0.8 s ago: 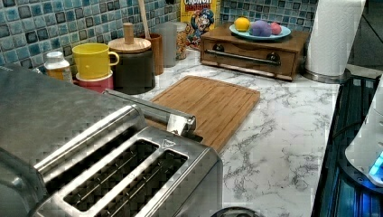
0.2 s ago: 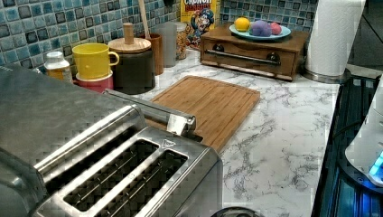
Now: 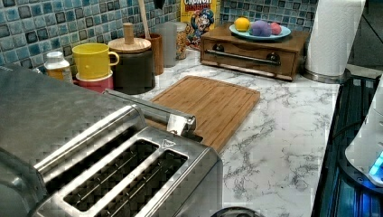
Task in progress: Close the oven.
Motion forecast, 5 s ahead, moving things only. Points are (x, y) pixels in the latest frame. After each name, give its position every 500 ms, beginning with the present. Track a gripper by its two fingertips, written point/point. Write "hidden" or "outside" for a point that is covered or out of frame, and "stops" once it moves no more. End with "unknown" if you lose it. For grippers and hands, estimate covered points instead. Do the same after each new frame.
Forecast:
black robot gripper: (158, 8)/(162, 7) (166, 36)/(170, 34) (166, 51)/(170, 48) (163, 64)/(167, 61) (169, 88)/(173, 85) (165, 106)/(169, 102) (154, 111)/(158, 107) (151, 114)/(155, 111) (150, 117)/(154, 114) (151, 118)/(155, 114) (144, 108)/(148, 105)

